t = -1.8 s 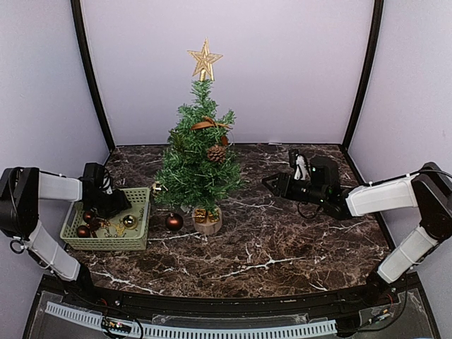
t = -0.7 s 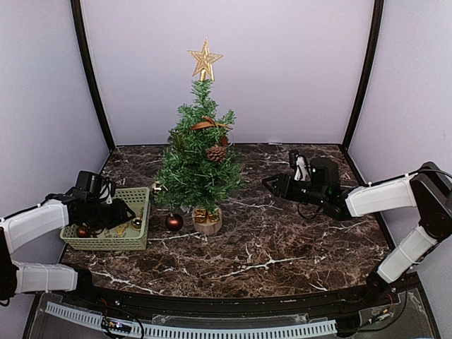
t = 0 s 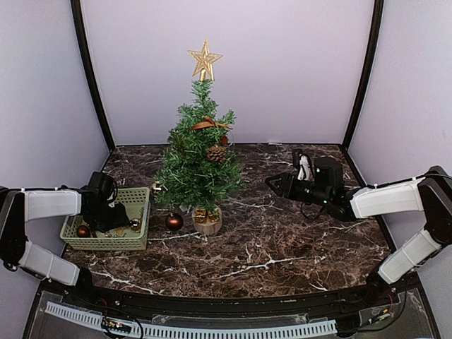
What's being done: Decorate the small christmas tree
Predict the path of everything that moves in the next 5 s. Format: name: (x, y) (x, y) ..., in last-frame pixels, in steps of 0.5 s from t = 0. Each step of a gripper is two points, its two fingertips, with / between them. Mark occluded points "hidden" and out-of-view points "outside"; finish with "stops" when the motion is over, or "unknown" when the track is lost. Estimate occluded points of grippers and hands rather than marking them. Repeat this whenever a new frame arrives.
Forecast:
gold reindeer ornament: (119, 228) (122, 222) (121, 222) (121, 221) (123, 202) (128, 182) (134, 179) (144, 184) (154, 184) (159, 183) (165, 192)
robot's left gripper: (117, 225)/(129, 221) (121, 218)/(129, 216) (121, 216)/(124, 215) (124, 215)/(125, 215) (118, 197)/(118, 197) (123, 170)/(123, 170) (127, 164)/(127, 164) (134, 168)/(134, 168) (148, 165)/(148, 165) (153, 170)/(153, 170) (154, 177)/(154, 177)
robot's right gripper: (267, 181)/(276, 183) (267, 181)/(276, 183) (267, 181)/(276, 183) (268, 181)/(278, 184) (271, 177)/(281, 180) (277, 156)/(285, 155) (253, 169)/(255, 157) (180, 195)/(197, 176) (152, 192)/(172, 172) (152, 188)/(164, 177) (157, 191)/(158, 191)

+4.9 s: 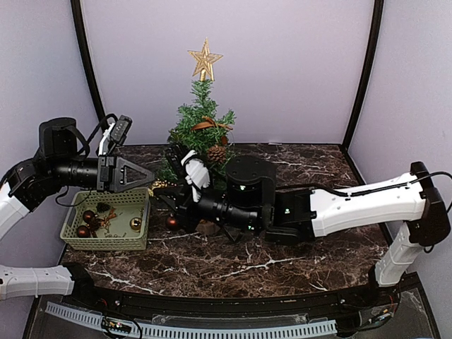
gold reindeer ornament: (162, 190) (189, 204) (213, 209) (225, 213) (224, 216) (223, 217) (224, 219) (224, 222) (225, 224) stops
robot's left gripper: (154, 177)/(154, 177) (156, 171)/(155, 174) (196, 207)/(197, 215) (211, 208)/(211, 216) (213, 207)/(213, 214) (202, 198)/(200, 204) (215, 216)/(216, 220) (217, 217)/(215, 221) (213, 210)/(212, 212) (214, 215)/(214, 216) (214, 215)/(214, 215)
robot's right gripper: (156, 190)/(156, 189) (182, 203)/(183, 202) (216, 209)/(216, 209) (216, 216)/(216, 216) (215, 219)/(215, 218) (215, 219)/(215, 219) (215, 222)/(215, 222) (216, 226)/(216, 225) stops

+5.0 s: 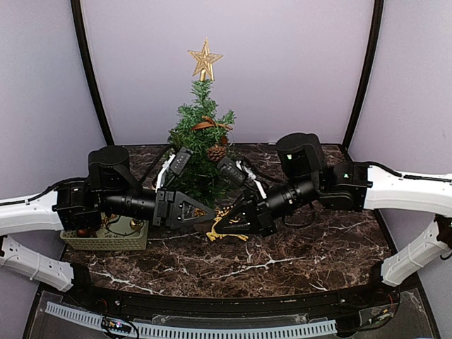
gold reindeer ornament: (226, 227) (222, 231) (218, 236) (209, 226) (208, 219) (208, 217) (203, 215) (206, 214) (213, 212) (213, 213) (210, 217)
robot's left gripper: (214, 215)/(214, 215) (210, 212)/(210, 212) (212, 220)/(212, 220) (206, 208)/(206, 208) (205, 206)/(205, 206) stops
robot's right gripper: (217, 229)/(217, 229) (219, 234)/(219, 223) (222, 219)/(222, 204) (211, 231)/(214, 212) (210, 213)/(217, 201) (209, 213)/(215, 204) (207, 215)/(212, 208) (217, 203)/(222, 195) (221, 229)/(229, 209) (211, 215)/(216, 202) (208, 205)/(210, 201)

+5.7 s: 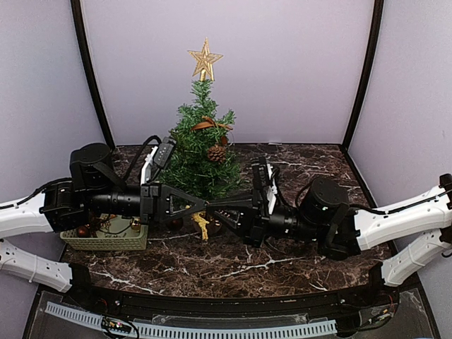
gold reindeer ornament: (204, 222) (209, 218) (227, 198) (249, 192) (253, 184) (247, 187) (243, 184) (240, 182) stops
robot's left gripper: (203, 205)/(203, 205) (197, 201)/(198, 205) (183, 193)/(188, 198) (165, 175)/(174, 176) (153, 166)/(163, 165) (155, 170)/(164, 169) (160, 171)/(170, 173) (167, 167)/(175, 168) (168, 164)/(173, 165) (171, 164)/(172, 164) (172, 163)/(172, 163)
robot's right gripper: (207, 208)/(207, 207) (212, 203)/(212, 203) (235, 185)/(236, 184) (253, 180)/(253, 180) (253, 177)/(254, 176) (250, 175)/(250, 175) (246, 172)/(246, 172) stops

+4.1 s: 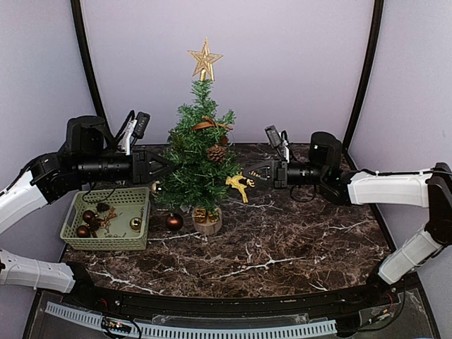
gold reindeer ornament: (240, 184) (241, 183) (236, 188) (221, 195) (210, 187) (208, 185) (207, 185) (210, 184) (207, 183) (214, 181) (217, 185)
robot's right gripper: (244, 173)/(244, 173) (246, 171)/(246, 171) (239, 179)/(239, 179) (221, 179)/(221, 179) (213, 175)/(213, 175) (213, 173)/(213, 173) (209, 173)/(209, 173) (213, 171)/(213, 171) (210, 171)/(210, 171) (212, 171)/(217, 170) (218, 172)/(228, 170)

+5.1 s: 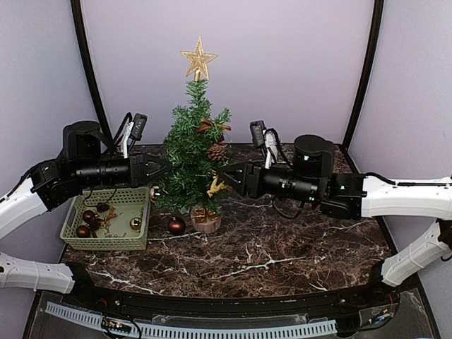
gold reindeer ornament: (218, 186) (229, 199) (240, 211) (244, 217) (244, 217) (244, 217) (244, 217) (251, 210) (259, 201) (265, 189) (268, 174)
robot's left gripper: (171, 166)/(171, 166) (171, 165)/(171, 166) (171, 165)/(171, 166) (156, 166)/(163, 167) (140, 170)/(150, 168) (138, 176)/(148, 175) (132, 174)/(143, 173) (132, 174)/(143, 173) (131, 171)/(141, 171) (155, 162)/(159, 169) (230, 168)/(243, 186)
robot's right gripper: (218, 171)/(228, 169) (218, 173)/(224, 171) (215, 178)/(222, 176) (249, 176)/(260, 173) (263, 200)/(272, 199) (245, 208)/(251, 206) (237, 208)/(243, 205) (237, 208)/(240, 207) (253, 204)/(253, 204) (277, 166)/(277, 166) (270, 153)/(270, 153)

